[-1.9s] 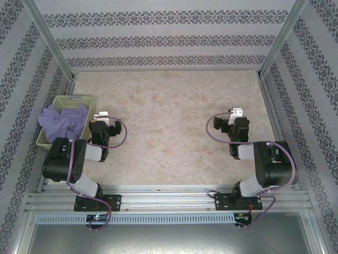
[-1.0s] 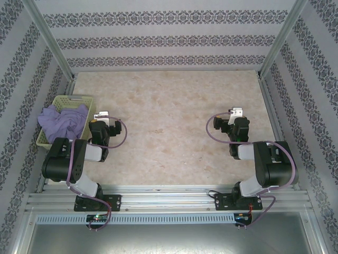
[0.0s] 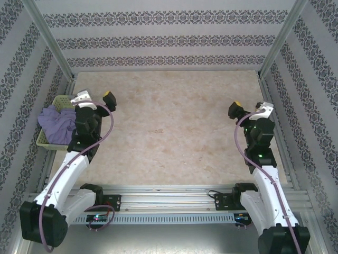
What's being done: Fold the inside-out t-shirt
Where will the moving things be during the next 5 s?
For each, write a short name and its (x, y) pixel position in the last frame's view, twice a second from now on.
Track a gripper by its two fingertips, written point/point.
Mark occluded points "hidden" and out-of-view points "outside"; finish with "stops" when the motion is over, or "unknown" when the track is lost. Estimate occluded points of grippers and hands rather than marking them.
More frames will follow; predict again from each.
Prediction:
purple t-shirt: (63, 123) (64, 123) (64, 123) (64, 123) (72, 87) (134, 71) (167, 114) (174, 132) (171, 124) (168, 116) (164, 109)
robot's left gripper: (88, 99)/(107, 93) (65, 114)/(81, 101) (55, 132)/(67, 118) (64, 129)/(65, 127) (71, 91)/(72, 90) (122, 54)/(124, 54) (160, 116)/(171, 118) (156, 108)/(170, 109) (155, 118)/(162, 118) (153, 107)/(153, 107) (140, 76)/(140, 76)
robot's right gripper: (236, 102)/(254, 108) (227, 112)/(243, 119) (222, 115)/(237, 121) (220, 118)/(236, 124) (220, 119)/(235, 125) (221, 123)/(237, 128) (216, 129)/(231, 135) (196, 140)/(211, 143) (180, 141)/(193, 142) (184, 130)/(184, 130) (193, 104)/(193, 104)

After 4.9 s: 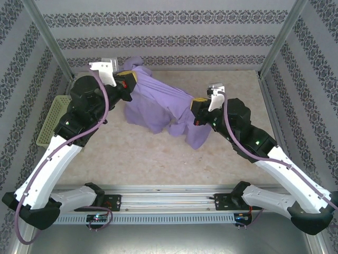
purple t-shirt: (163, 105) (167, 127) (172, 136) (174, 136) (173, 130) (170, 119) (176, 108) (168, 111) (158, 120) (157, 123) (162, 118)
robot's left gripper: (134, 73)/(134, 73) (145, 108)/(154, 109) (128, 133)/(142, 133) (132, 148)/(141, 148) (141, 142)/(141, 142) (139, 109)/(139, 109) (148, 39)/(148, 39) (145, 49)/(145, 49) (120, 104)/(136, 103) (138, 153)/(152, 154) (148, 144)/(148, 144)
robot's right gripper: (193, 101)/(193, 101) (203, 131)/(203, 131) (212, 124)/(213, 124) (204, 115)/(214, 117) (198, 153)/(212, 153) (206, 143)/(206, 143) (217, 137)/(217, 137) (170, 154)/(170, 154) (172, 125)/(187, 123) (176, 115)/(189, 116) (184, 121)/(184, 121)

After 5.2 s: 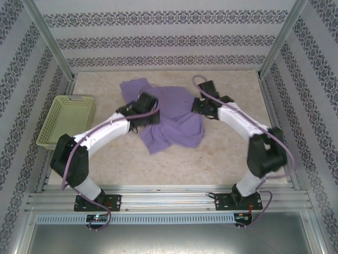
purple t-shirt: (165, 115) (193, 105) (173, 126) (171, 128) (171, 128) (171, 128) (170, 116) (170, 104) (169, 100) (168, 125) (168, 128)
robot's left gripper: (154, 117)/(154, 117) (143, 63)/(143, 63) (127, 114)/(127, 114) (116, 116)/(126, 114) (113, 113)/(126, 109) (123, 116)/(124, 115) (111, 87)/(111, 87) (79, 67)/(79, 67) (86, 44)/(86, 44) (120, 73)/(120, 73) (122, 67)/(134, 66)
robot's right gripper: (198, 108)/(198, 108) (201, 109)/(201, 109) (180, 125)/(192, 125) (204, 99)/(217, 101) (199, 97)/(214, 98) (203, 100)/(204, 101) (219, 76)/(219, 76) (254, 65)/(254, 65) (251, 45)/(252, 45) (215, 70)/(215, 70) (203, 67)/(217, 68)

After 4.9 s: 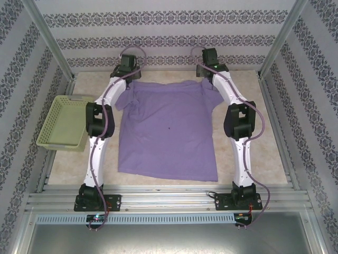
robot's left gripper: (123, 73)/(134, 71) (116, 92)/(131, 88) (123, 141)/(139, 140) (118, 153)/(134, 151) (118, 154)/(134, 152) (118, 154)/(134, 153) (129, 154)/(144, 157) (156, 153)/(170, 168) (159, 145)/(167, 150) (164, 132)/(164, 132) (162, 132)/(162, 132)
robot's right gripper: (202, 71)/(216, 71) (188, 91)/(205, 89) (174, 165)/(188, 157) (170, 179)/(178, 174) (172, 175)/(177, 173) (174, 173)/(176, 172) (176, 166)/(176, 166) (176, 155)/(176, 155) (180, 155)/(180, 155) (173, 162)/(180, 159) (160, 174)/(168, 167)

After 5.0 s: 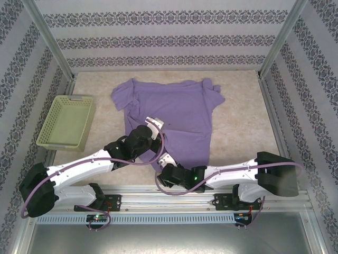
purple t-shirt: (169, 124) (169, 123) (170, 122) (170, 122) (173, 123) (175, 124) (170, 122) (166, 120) (163, 129) (165, 136) (170, 141)
robot's left gripper: (162, 132)/(162, 132) (163, 131)/(163, 131) (161, 130)/(161, 130) (166, 123)/(166, 123) (167, 111)/(167, 111) (149, 103)/(149, 103) (157, 103)/(157, 103) (155, 94)/(155, 94) (129, 78)/(129, 78) (125, 101)/(128, 101) (151, 125)/(162, 128)
robot's right gripper: (160, 174)/(168, 167) (157, 166)/(165, 160) (166, 155)/(178, 148) (162, 137)/(176, 132) (164, 127)/(179, 123) (164, 131)/(180, 127) (161, 121)/(178, 119) (164, 120)/(175, 119) (169, 131)/(169, 131) (174, 131)/(174, 131) (177, 136)/(177, 136)

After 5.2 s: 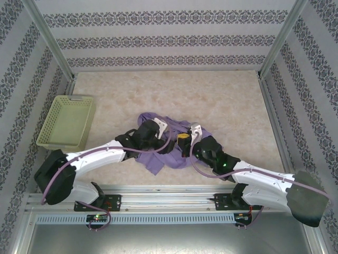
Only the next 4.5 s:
purple t-shirt: (173, 143) (173, 135) (175, 131) (181, 142) (184, 146) (185, 146) (181, 145) (172, 143) (163, 143) (161, 142)
robot's left gripper: (162, 137)/(172, 143) (167, 128)/(169, 129) (134, 96)/(134, 96) (140, 122)/(140, 122) (146, 124)/(146, 124) (147, 121)/(147, 121) (146, 114)/(146, 114) (125, 100)/(125, 100) (150, 123)/(162, 126) (163, 137)/(171, 139)
robot's right gripper: (178, 136)/(178, 136) (180, 137)/(181, 137) (204, 130)/(204, 130) (206, 145)/(215, 146) (187, 145)/(200, 141) (170, 144)/(181, 138) (175, 138)/(175, 138) (193, 135)/(193, 135) (192, 145)/(192, 145) (183, 153)/(184, 153)

